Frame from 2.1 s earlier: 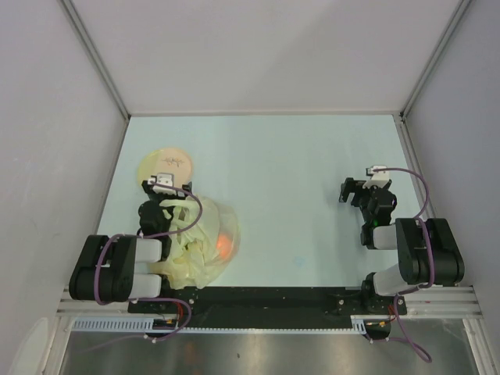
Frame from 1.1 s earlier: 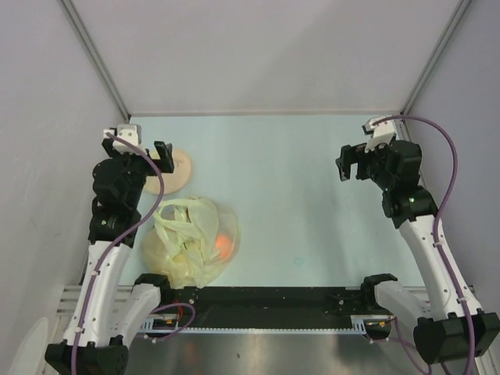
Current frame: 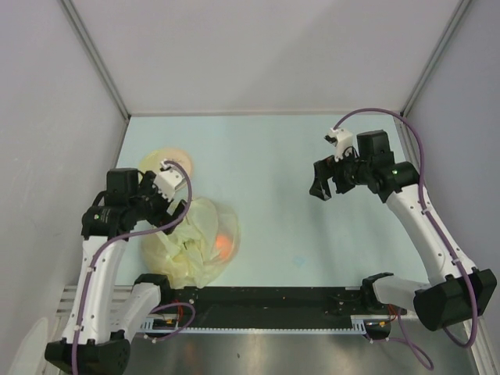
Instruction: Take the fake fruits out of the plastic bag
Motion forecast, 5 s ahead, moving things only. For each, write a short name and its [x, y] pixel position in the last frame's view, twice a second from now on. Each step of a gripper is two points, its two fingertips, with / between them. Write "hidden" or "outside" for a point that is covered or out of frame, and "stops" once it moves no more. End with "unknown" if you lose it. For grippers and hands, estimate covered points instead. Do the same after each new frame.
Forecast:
pale green plastic bag: [191, 242] [212, 226] [245, 197] [271, 165] [277, 156] stops
round cream and green plate: [165, 170] [165, 170] [165, 170] [165, 170] [165, 170] [165, 170] [165, 170] [165, 170] [165, 171] [176, 175] [204, 193]
yellow banana bunch: hidden hidden [230, 233] [269, 202] [278, 195] stops
round orange fruit: [223, 245] [243, 234] [275, 211] [300, 167] [308, 161] stops
robot's left gripper: [160, 199]/[182, 218] [221, 210]/[221, 210] [273, 130]/[273, 130] [264, 102]/[264, 102] [208, 90]/[234, 102] [116, 161]/[144, 155] [105, 185]/[130, 174] [136, 185]/[137, 184] [167, 175]/[167, 175] [194, 181]/[194, 181] [221, 205]/[221, 205]
robot's right gripper: [311, 191]/[332, 179] [321, 187]/[343, 177] [339, 178]/[365, 174] [346, 177]/[372, 177] [352, 176]/[378, 173] [399, 136]/[432, 134] [354, 160]/[382, 156] [342, 156]/[369, 154] [340, 156]/[367, 152] [338, 155]/[364, 151] [335, 157]/[361, 151]

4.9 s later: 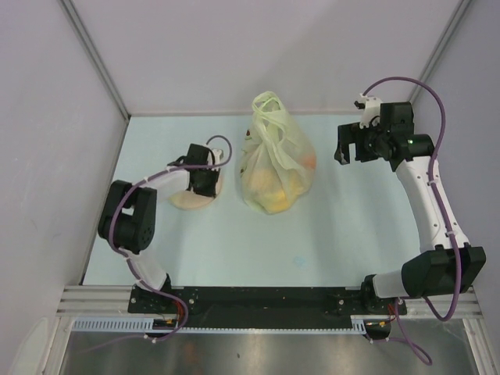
round cream and green plate: [195, 184] [232, 222] [262, 251] [266, 253] [271, 250] stops
robot's left gripper: [215, 197]/[215, 197] [249, 235]/[249, 235] [293, 271]/[293, 271] [287, 244]/[287, 244] [284, 225]/[284, 225] [277, 194]/[290, 211] [204, 103]/[227, 109] [202, 122]/[223, 124] [209, 120]/[228, 122] [213, 117]/[231, 118] [248, 108]/[266, 115]
robot's right gripper: [336, 156]/[362, 150] [331, 158]/[356, 151] [332, 157]/[359, 151] [345, 152]/[372, 150] [355, 147]/[382, 149] [333, 147]/[359, 144] [279, 116]/[301, 105] [248, 128]/[268, 115] [263, 112]/[271, 107] [266, 99]/[267, 98] [281, 99]/[281, 99]

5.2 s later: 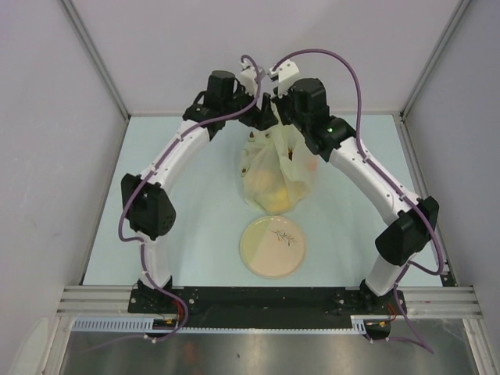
pale green plastic bag: [279, 162] [281, 160] [282, 161] [270, 127] [251, 123] [238, 141] [238, 157] [238, 158] [238, 158] [231, 160] [224, 162]
yellow banana bunch: [277, 195] [276, 195] [276, 195] [250, 158] [225, 147] [217, 157] [229, 170] [230, 170] [230, 170] [225, 170] [218, 169]
round orange fruit: [309, 162] [311, 162] [310, 162] [290, 156] [273, 148] [263, 148] [259, 158] [259, 159] [259, 159] [259, 159] hidden
dark red grape bunch: [291, 154] [294, 154] [296, 155] hidden hidden [246, 130] [245, 144] hidden hidden hidden [229, 153]
robot's left gripper: [260, 112]/[276, 120] [259, 116]/[272, 123] [282, 119]/[291, 124] [235, 84]/[235, 84] [196, 58]/[196, 58] [190, 163]/[198, 165] [187, 155]/[210, 168] [218, 164]/[236, 182] [212, 163]/[230, 182] [189, 165]/[189, 165] [178, 187]/[178, 187]
robot's right gripper: [282, 102]/[282, 102] [294, 101]/[294, 101] [298, 101]/[298, 101] [319, 74]/[319, 74] [301, 56]/[301, 56] [296, 158]/[304, 154] [286, 138]/[302, 127] [245, 161]/[251, 158] [237, 149]/[242, 147] [252, 174]/[254, 172] [240, 171]/[242, 169]

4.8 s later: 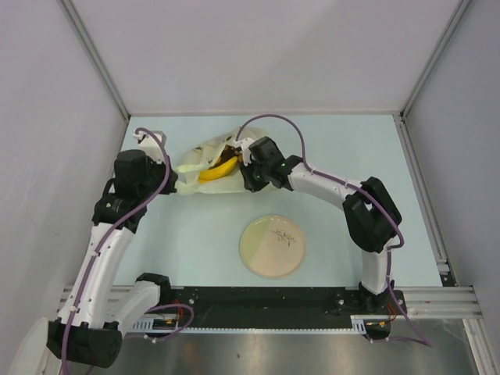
yellow banana bunch: [219, 169] [217, 170] [218, 174] [217, 174] [214, 174] [212, 174] [214, 174] [218, 172] [226, 176] [237, 195] [259, 238]
robot's left gripper: [176, 175]/[176, 175] [175, 186]/[175, 186] [171, 185]/[171, 185] [169, 178]/[169, 178] [165, 178]/[165, 178] [164, 178]/[164, 178] [161, 176]/[161, 176] [166, 171]/[166, 171] [165, 154]/[165, 154] [168, 153]/[168, 153] [169, 158]/[169, 158]
robot's right gripper: [247, 186]/[249, 184] [221, 172]/[222, 171] [212, 174]/[221, 163] [218, 202]/[221, 184] [212, 186]/[214, 167] [205, 184]/[206, 167] [212, 184]/[212, 177] [213, 170]/[214, 163] [231, 179]/[232, 171] [243, 201]/[245, 194] [255, 246]/[258, 240]

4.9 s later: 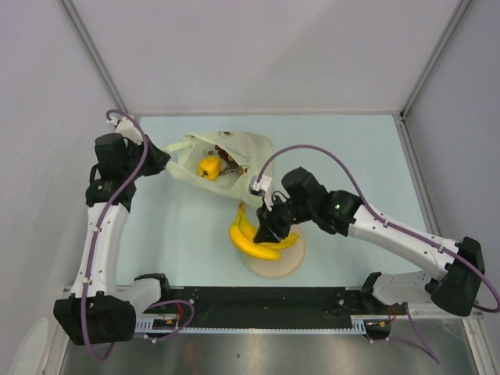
pale green plastic bag: [223, 166] [224, 166] [225, 166] [225, 166] [225, 166] [225, 166] [225, 165] [225, 165] [235, 155] [261, 150] [281, 172]
yellow banana bunch: [259, 237] [258, 244] [257, 251] [259, 254] stops
round orange fruit: [245, 169] [245, 169] [245, 169] [245, 169] [245, 169] [245, 169] [245, 169] [245, 169] hidden [268, 176] [298, 189]
yellow bell pepper: [209, 167] [209, 167] [209, 167] [209, 167] [209, 167] [209, 167] [209, 167] [209, 167] [209, 167] hidden [272, 166]
dark red grape bunch: [229, 159] [229, 159] [229, 159] [229, 159] [229, 159] [229, 159] [229, 159] [229, 159] [244, 151] [278, 144] [294, 156]
robot's left gripper: [168, 155]/[168, 155] [168, 161]/[168, 161] [169, 161]/[169, 161] [171, 162]/[171, 162] [172, 163]/[172, 163] [172, 163]/[172, 163] [172, 162]/[172, 162] [177, 158]/[177, 158] [185, 151]/[185, 151] [234, 123]/[234, 123] [233, 158]/[233, 158]
robot's right gripper: [255, 239]/[258, 232] [249, 245]/[254, 241] [250, 249]/[255, 246] [251, 249]/[256, 246] [255, 255]/[260, 251] [252, 255]/[266, 246] [251, 250]/[269, 233] [224, 193]/[234, 182] [238, 151]/[255, 144] [322, 118]/[344, 115] [290, 183]/[307, 172]

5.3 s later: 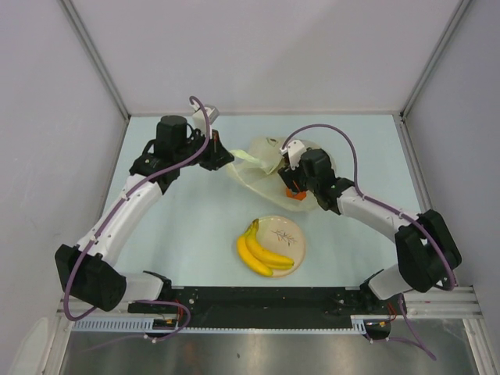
round orange fruit: [296, 191] [296, 185] hidden [298, 190] [297, 191] [296, 191] hidden hidden [278, 192] [271, 223] hidden
robot's right gripper: [289, 181]/[306, 168] [288, 186]/[307, 171] [293, 188]/[304, 178] [292, 161]/[296, 157] [274, 173]/[278, 168] [284, 199]/[300, 183] [299, 193]/[311, 183] [291, 177]/[302, 168] [272, 215]/[276, 198] [275, 232]/[274, 216] [274, 232]/[272, 216]

